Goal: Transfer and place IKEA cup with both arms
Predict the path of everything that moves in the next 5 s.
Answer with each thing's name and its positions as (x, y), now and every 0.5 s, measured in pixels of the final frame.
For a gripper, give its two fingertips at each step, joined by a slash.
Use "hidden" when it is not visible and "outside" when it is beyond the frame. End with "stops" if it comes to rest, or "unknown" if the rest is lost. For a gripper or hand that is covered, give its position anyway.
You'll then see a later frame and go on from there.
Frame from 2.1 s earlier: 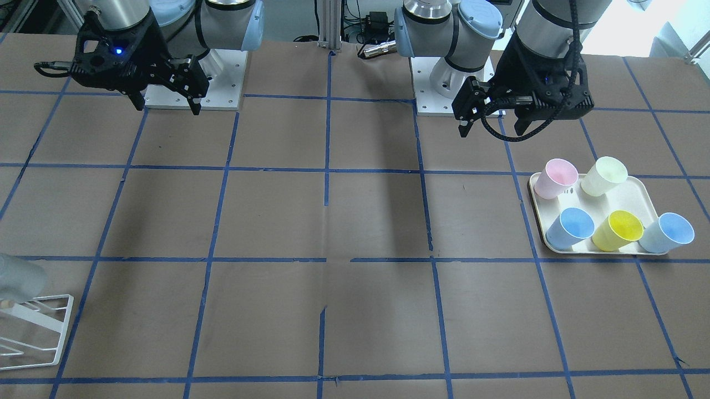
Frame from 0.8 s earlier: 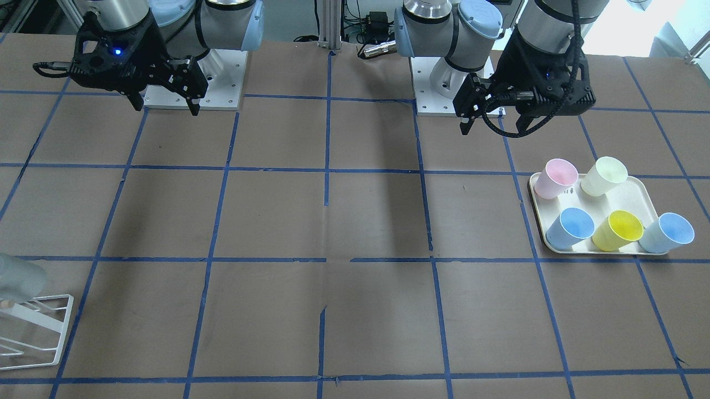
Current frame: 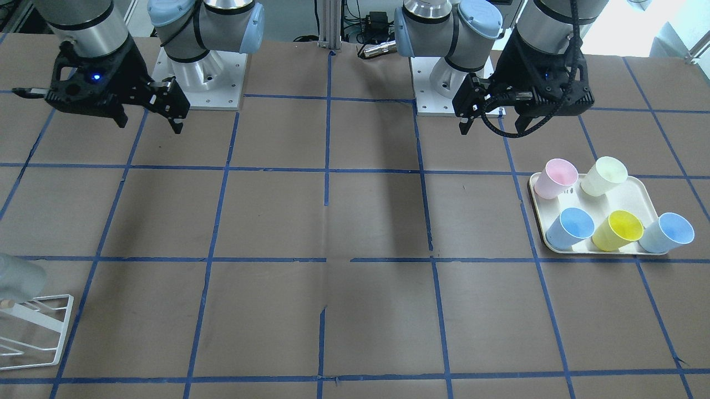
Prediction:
robot's right gripper: (178, 129)/(127, 124) (98, 164)/(44, 162) (50, 213)/outside (27, 247)/outside (26, 258)/outside (26, 268)/outside (32, 269)/outside (37, 266)/outside (34, 265)/outside (29, 266)/outside (19, 262)/outside

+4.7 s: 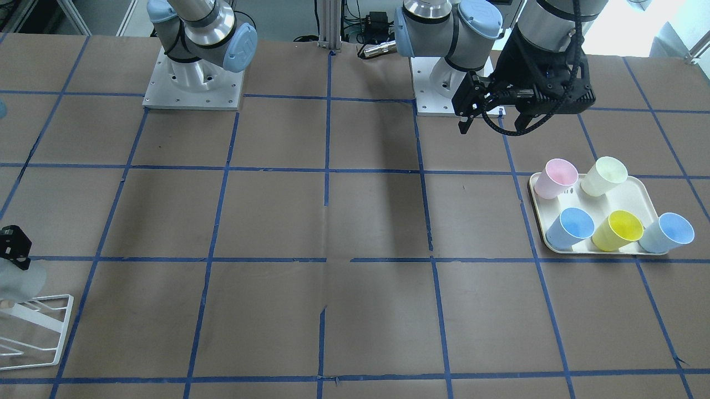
pale grey plastic cup: (19, 279) (8, 265) (5, 248) (18, 227) (135, 199) (258, 169) (297, 136) (336, 102) (345, 93) (347, 91) (353, 92)
robot's left gripper: (515, 129)/(464, 130) (515, 129)/(464, 130) (515, 129)/(464, 130) (514, 129)/(463, 129) (502, 129)/(452, 126) (488, 130)/(445, 124) (460, 129)/(434, 112) (422, 127)/(412, 101) (404, 129)/(406, 101) (389, 124)/(395, 93) (374, 117)/(376, 84)
robot's right gripper: (26, 265)/outside (10, 255)/outside outside (17, 210)/outside (140, 191)/(103, 191) (269, 151)/(239, 156) (334, 97)/(312, 113) (336, 83)/(329, 100) (334, 77)/(334, 93) (337, 76)/(337, 91) (344, 77)/(343, 91)

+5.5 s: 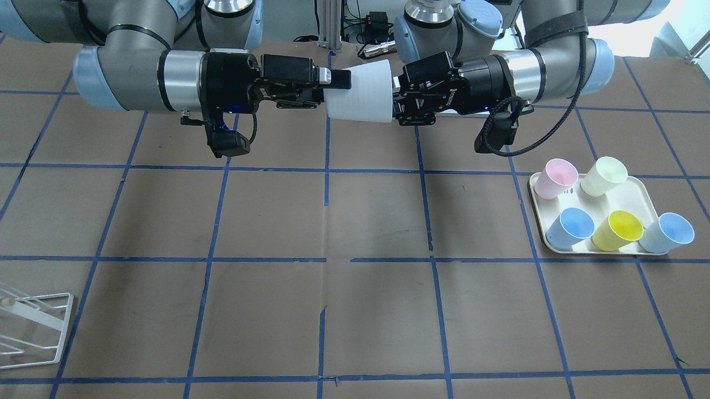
pale grey plastic cup: (359, 92) (359, 89) (360, 87) (361, 86) (403, 105) (471, 127) (551, 127) (627, 129) (646, 147) (666, 165) (659, 181)
robot's left gripper: (369, 114)/(370, 90) (366, 102)/(366, 97) (365, 96)/(365, 94) (367, 96)/(367, 94) (402, 113)/(401, 112) (494, 133)/(492, 133) (593, 126)/(591, 126) (646, 128)/(645, 128) (691, 142)/(689, 142) (686, 166)/(685, 166) (673, 184)/(672, 184)
robot's right gripper: (349, 80)/(347, 93) (349, 81)/(348, 94) (346, 83)/(344, 96) (320, 90)/(324, 101) (247, 139)/(259, 141) (232, 160)/(220, 153) (209, 144)/(182, 133) (202, 130)/(157, 118) (200, 116)/(153, 106) (198, 114)/(151, 105) (196, 115)/(147, 107)

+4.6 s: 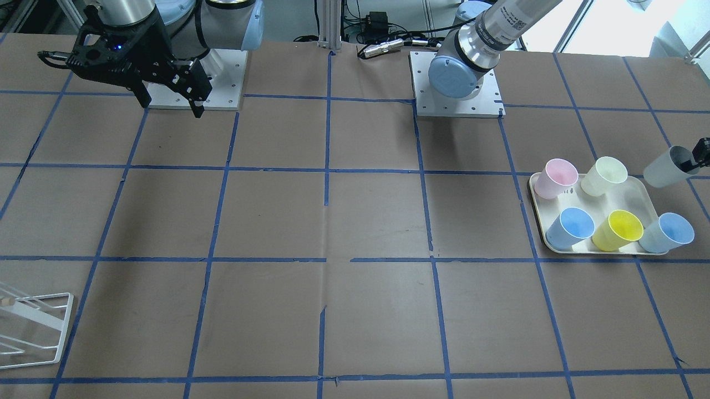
pale grey plastic cup: (669, 167) (657, 183) (652, 185) (647, 185) (645, 185) stops
robot's left gripper: (683, 169)/(682, 169) (671, 186)/(670, 185) (667, 188)/(666, 187) (660, 187)/(659, 187) (659, 186)/(658, 186) (659, 185)/(658, 185) (659, 183)/(658, 183) (659, 182)/(658, 182) (659, 183)/(654, 182) (672, 179)/(660, 175) outside/(687, 168)

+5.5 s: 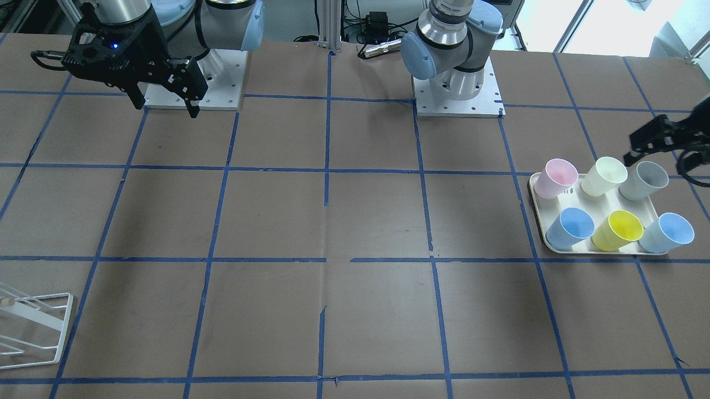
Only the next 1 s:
robot's left gripper: (677, 170)/(628, 162) (546, 142)/(495, 145) (494, 128)/(441, 127)

